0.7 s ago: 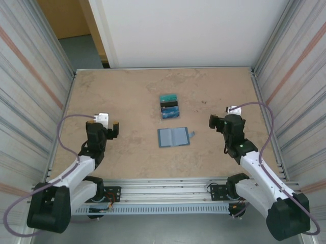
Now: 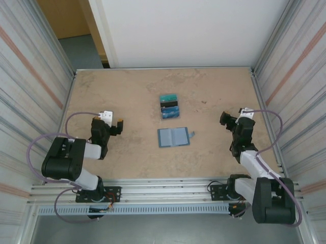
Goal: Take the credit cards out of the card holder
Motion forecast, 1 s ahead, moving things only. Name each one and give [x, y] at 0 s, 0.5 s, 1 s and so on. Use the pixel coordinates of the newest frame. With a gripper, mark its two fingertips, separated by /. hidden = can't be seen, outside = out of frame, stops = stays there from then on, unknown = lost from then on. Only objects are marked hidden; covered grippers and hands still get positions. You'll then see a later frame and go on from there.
robot's right gripper: [228, 112]/[245, 118] [222, 114]/[239, 118] [218, 111]/[235, 114]

